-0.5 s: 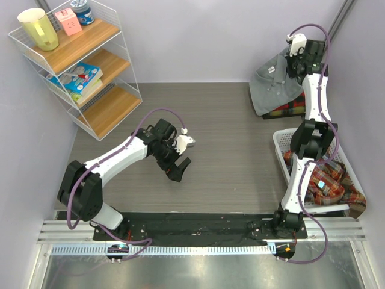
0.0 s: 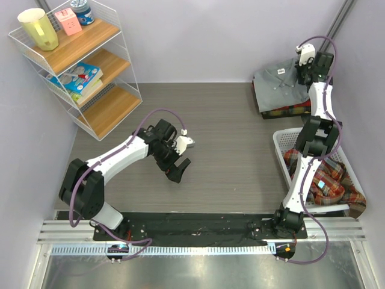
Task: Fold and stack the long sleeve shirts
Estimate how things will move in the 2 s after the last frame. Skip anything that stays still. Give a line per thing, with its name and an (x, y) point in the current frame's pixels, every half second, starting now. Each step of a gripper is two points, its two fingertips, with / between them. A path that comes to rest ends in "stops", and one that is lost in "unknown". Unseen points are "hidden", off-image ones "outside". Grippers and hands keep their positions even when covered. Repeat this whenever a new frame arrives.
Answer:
robot's left gripper: (169, 167)/(180, 181) (161, 160)/(175, 171) (161, 147)/(175, 156) (156, 148)/(171, 157) (153, 142)/(169, 149)
robot's right gripper: (298, 76)/(302, 75) (306, 67)/(327, 63) (311, 49)/(321, 47) (302, 90)/(305, 89) (311, 88)/(326, 86)

